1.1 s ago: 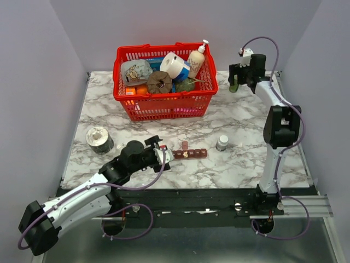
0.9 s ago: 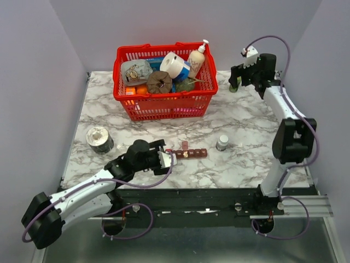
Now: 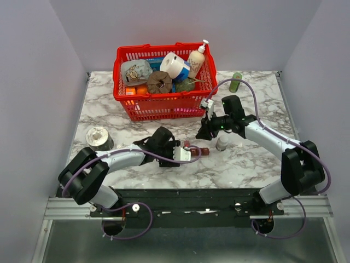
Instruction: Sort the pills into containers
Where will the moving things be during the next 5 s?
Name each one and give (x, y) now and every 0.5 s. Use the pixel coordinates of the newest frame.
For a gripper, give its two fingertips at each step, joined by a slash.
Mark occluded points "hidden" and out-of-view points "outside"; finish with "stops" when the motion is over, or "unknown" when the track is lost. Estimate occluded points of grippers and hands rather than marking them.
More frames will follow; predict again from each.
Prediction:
dark red weekly pill organizer: (188, 152) (188, 153) (188, 155) (189, 160) (189, 165) stops
robot's left gripper: (174, 151)/(173, 163) (173, 150)/(172, 164) (175, 151)/(174, 161) (175, 157)/(175, 164) (174, 161)/(174, 169) stops
robot's right gripper: (196, 137)/(198, 132) (195, 136)/(198, 132) (195, 137)/(198, 133) (195, 138)/(198, 135) (193, 145)/(194, 144) (189, 153)/(190, 153) (187, 157)/(187, 157) (188, 160)/(188, 160) (184, 160)/(185, 160) (183, 157)/(183, 157) (185, 162)/(185, 162)

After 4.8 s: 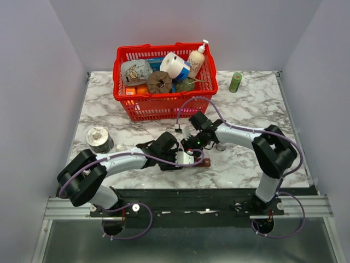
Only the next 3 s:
robot's left gripper: (175, 160)/(174, 168) (175, 160)/(174, 168) (174, 159)/(174, 167) (174, 159)/(174, 167) (175, 147)/(177, 165) (154, 118)/(170, 131) (136, 113)/(156, 121)
robot's right gripper: (185, 163)/(185, 163) (185, 161)/(185, 161) (188, 167)/(188, 167) (188, 161)/(188, 161) (201, 143)/(204, 137) (226, 106)/(241, 92) (233, 97)/(252, 90)

